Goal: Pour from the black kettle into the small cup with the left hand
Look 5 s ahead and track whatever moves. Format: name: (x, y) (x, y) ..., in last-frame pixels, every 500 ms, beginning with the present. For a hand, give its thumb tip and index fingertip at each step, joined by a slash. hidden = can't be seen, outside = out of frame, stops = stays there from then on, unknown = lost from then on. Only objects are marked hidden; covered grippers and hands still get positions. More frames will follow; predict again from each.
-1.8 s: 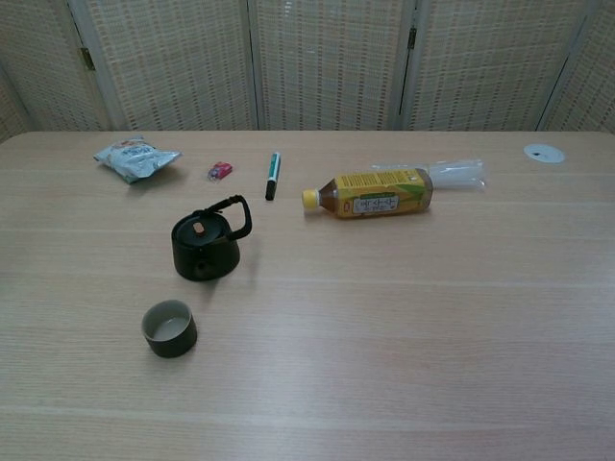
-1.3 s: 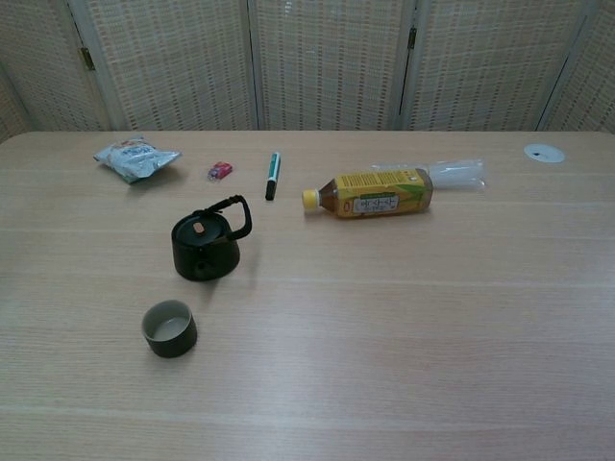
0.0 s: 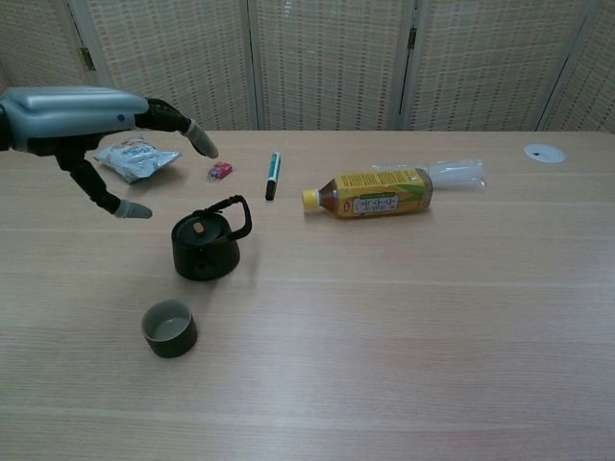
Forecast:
black kettle: (209, 242) (209, 242) (209, 242) (205, 242) (200, 242) (194, 242) (190, 246) (190, 246) (197, 244) (208, 240) (208, 240)
five-fingered robot hand: (150, 214)/(215, 156) (191, 243)/(259, 190) (209, 254)/(268, 209) (209, 253)/(258, 214) (187, 242)/(229, 206) (140, 228)/(185, 187) (125, 237)/(180, 190) (125, 246)/(186, 199) (145, 248)/(205, 201) (148, 253)/(206, 206) (128, 267)/(185, 224)

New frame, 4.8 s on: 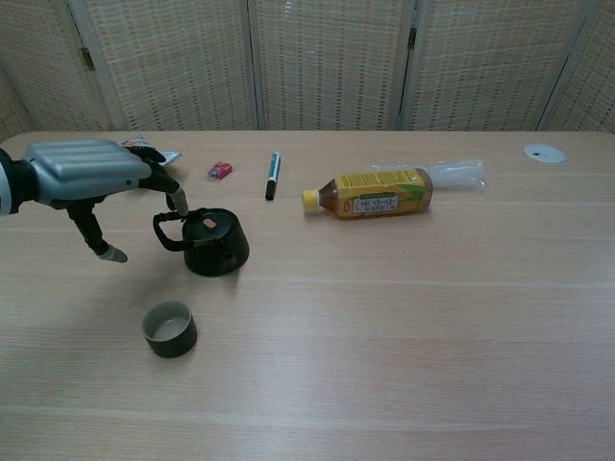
black kettle: (208, 240) (208, 240) (208, 240) (207, 241) (204, 243) (201, 246) (196, 243) (178, 240) (172, 237) (160, 236) (160, 224)
five-fingered robot hand: (126, 259)/(184, 214) (131, 279)/(185, 238) (133, 280)/(181, 241) (137, 289)/(175, 256) (137, 299)/(162, 272) (140, 303)/(140, 279) (150, 287)/(131, 250) (159, 262)/(129, 217) (161, 244)/(123, 195) (168, 234)/(115, 190) (176, 208)/(113, 179)

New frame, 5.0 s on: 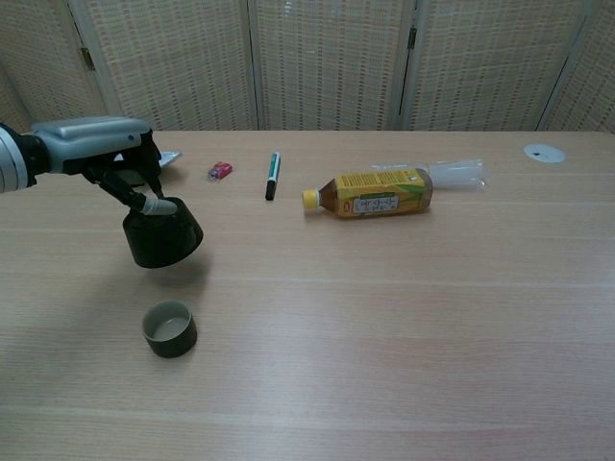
black kettle: (160, 224) (150, 220) (141, 220) (134, 226) (128, 235) (119, 243) (118, 257) (117, 258) (114, 254) (112, 250) (111, 247)
five-fingered robot hand: (176, 208)/(113, 179) (166, 182)/(104, 171) (159, 180)/(96, 172) (155, 189)/(90, 180) (151, 206)/(85, 196) (150, 228)/(85, 217) (151, 247)/(86, 234) (150, 250)/(86, 237) (149, 248)/(85, 235) stops

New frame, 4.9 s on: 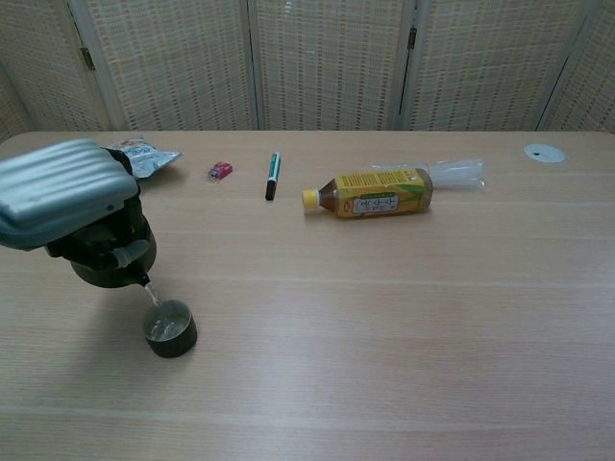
black kettle: (111, 247) (110, 245) (110, 247) (114, 251) (129, 247) (145, 230) (151, 217) (135, 215) (132, 226) (132, 234) (131, 238)
five-fingered robot hand: (148, 244)/(85, 231) (147, 243)/(85, 230) (147, 244)/(84, 231) (148, 243)/(84, 231) (156, 228)/(90, 216) (170, 181)/(103, 178) (177, 150)/(108, 155) (163, 160)/(98, 160) (162, 182)/(101, 173) (162, 192)/(118, 186) (127, 174)/(118, 163)

